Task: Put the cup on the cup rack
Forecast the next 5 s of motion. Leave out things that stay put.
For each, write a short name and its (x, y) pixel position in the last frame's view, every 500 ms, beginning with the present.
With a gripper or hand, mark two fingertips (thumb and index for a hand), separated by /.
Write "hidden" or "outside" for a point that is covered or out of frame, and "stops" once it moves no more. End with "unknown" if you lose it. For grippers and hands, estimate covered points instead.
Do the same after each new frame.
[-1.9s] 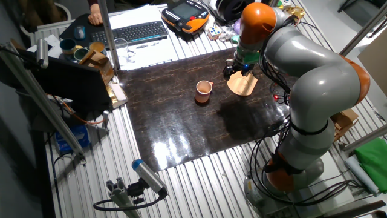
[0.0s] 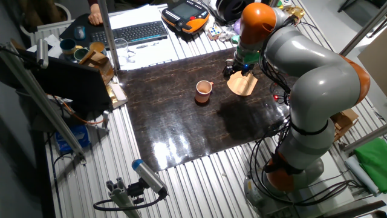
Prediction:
black two-finger gripper: (227, 78)/(244, 75) (227, 78)/(244, 75) (227, 78)/(244, 75) (228, 76)/(241, 77) (229, 73)/(237, 78) (229, 72)/(235, 79) (228, 72)/(232, 79) (223, 72)/(230, 77) (217, 73)/(226, 77) (213, 76)/(224, 79) (212, 78)/(224, 81)

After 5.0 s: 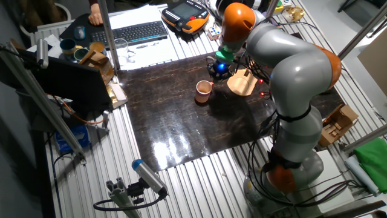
black two-finger gripper: (212, 78)/(224, 81) (210, 80)/(224, 82) (209, 80)/(223, 82) (210, 81)/(224, 83) (209, 81)/(223, 83) (207, 81)/(221, 83) (204, 80)/(218, 82) (201, 79)/(214, 82) (198, 79)/(210, 82) stops

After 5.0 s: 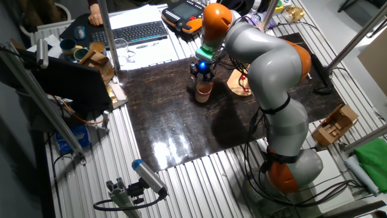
pink mug: (204, 91) (204, 91) (204, 91) (204, 91) (204, 91) (204, 91) (205, 92) (206, 91) (209, 87) (211, 82) (214, 77)
black two-finger gripper: (195, 80)/(209, 82) (195, 82)/(208, 84) (196, 83)/(207, 86) (196, 84)/(207, 87) (196, 84)/(207, 87) (198, 85)/(205, 87) (201, 85)/(203, 87) (201, 84)/(204, 85) (205, 81)/(207, 82) (208, 76)/(210, 78) (210, 72)/(213, 73)

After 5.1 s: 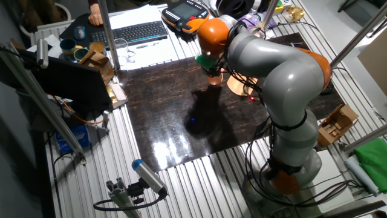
pink mug: (215, 76) (216, 74) (217, 73) (217, 73) (218, 71) (221, 67) (225, 63) (226, 63) (229, 62) stops
black two-finger gripper: (211, 71)/(213, 73) (212, 70)/(215, 71) (213, 68)/(216, 70) (213, 68)/(216, 70) (214, 66)/(217, 67) (217, 62)/(219, 63) (221, 59)/(224, 60) (222, 60)/(224, 61) (225, 59)/(227, 60) stops

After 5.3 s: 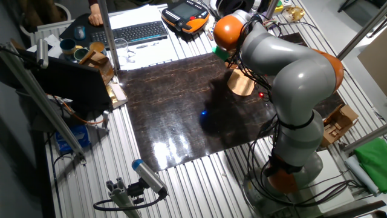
pink mug: (232, 61) (233, 62) (233, 62) (233, 63) (233, 64) (233, 64) (234, 65) (236, 66) stops
black two-finger gripper: (228, 59)/(230, 60) (229, 60)/(232, 61) (229, 61)/(232, 62) (229, 62)/(232, 63) (229, 62)/(232, 64) (229, 63)/(232, 64) (230, 64)/(233, 65) (231, 65)/(234, 66) stops

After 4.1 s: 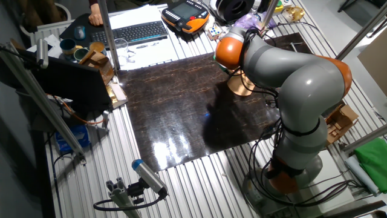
pink mug: (236, 68) (237, 68) (237, 69) (238, 69) (239, 70) (241, 68) stops
black two-finger gripper: (232, 67)/(235, 68) (233, 67)/(235, 68) (233, 68)/(236, 69) (234, 68)/(236, 69) (234, 67)/(238, 70) (233, 63)/(243, 68) (231, 60)/(243, 65) (229, 57)/(241, 61) (227, 58)/(239, 62) (224, 58)/(236, 62) (222, 63)/(234, 66)
human hand: (102, 22)/(98, 25) (102, 22)/(98, 25) (102, 22)/(98, 25) (102, 22)/(98, 25) (102, 22)/(98, 25) (102, 22)/(98, 25) (102, 22)/(98, 25) (102, 22)/(98, 25) (102, 22)/(98, 25) (102, 22)/(98, 25) (124, 20)/(122, 24)

